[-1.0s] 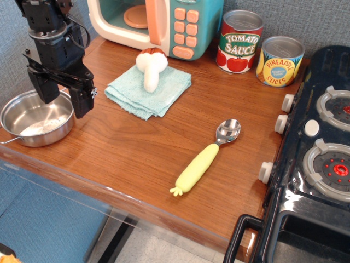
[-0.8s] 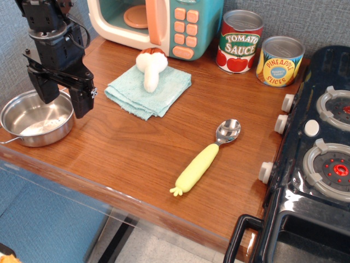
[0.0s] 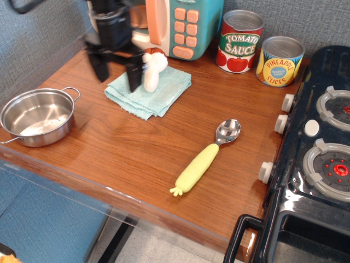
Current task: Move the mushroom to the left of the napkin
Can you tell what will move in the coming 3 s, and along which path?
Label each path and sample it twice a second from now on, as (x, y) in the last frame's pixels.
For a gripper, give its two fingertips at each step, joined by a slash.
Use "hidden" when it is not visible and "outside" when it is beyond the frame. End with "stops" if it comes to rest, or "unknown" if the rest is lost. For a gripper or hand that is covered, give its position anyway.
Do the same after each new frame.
brown and white plush mushroom: (151, 66) (151, 67) (151, 67) (143, 58) (100, 27) (86, 47) (86, 62)
black robot gripper: (103, 79)/(134, 89) (130, 77)/(153, 85) (140, 82)/(151, 85) (131, 72)/(139, 75) (86, 42)/(94, 44) (68, 58)/(77, 61) (64, 65)/(85, 71)

